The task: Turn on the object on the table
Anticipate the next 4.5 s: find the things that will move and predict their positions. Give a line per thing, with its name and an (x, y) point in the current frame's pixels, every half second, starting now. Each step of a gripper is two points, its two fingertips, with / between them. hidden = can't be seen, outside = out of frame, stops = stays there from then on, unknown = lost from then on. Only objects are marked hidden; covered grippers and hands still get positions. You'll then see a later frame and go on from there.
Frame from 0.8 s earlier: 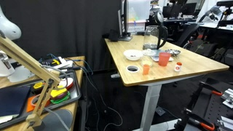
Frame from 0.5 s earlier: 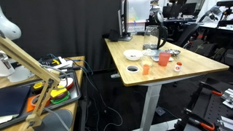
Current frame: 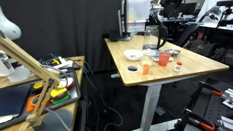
robot gripper: (160, 17)/(172, 18) (162, 28)/(175, 29) (163, 32)/(176, 33) (165, 37)/(177, 39) (167, 46)/(179, 47) (167, 52)/(174, 52) (168, 53)/(171, 53) (168, 54)/(170, 54) (168, 56)/(169, 56) (168, 56)/(169, 56)

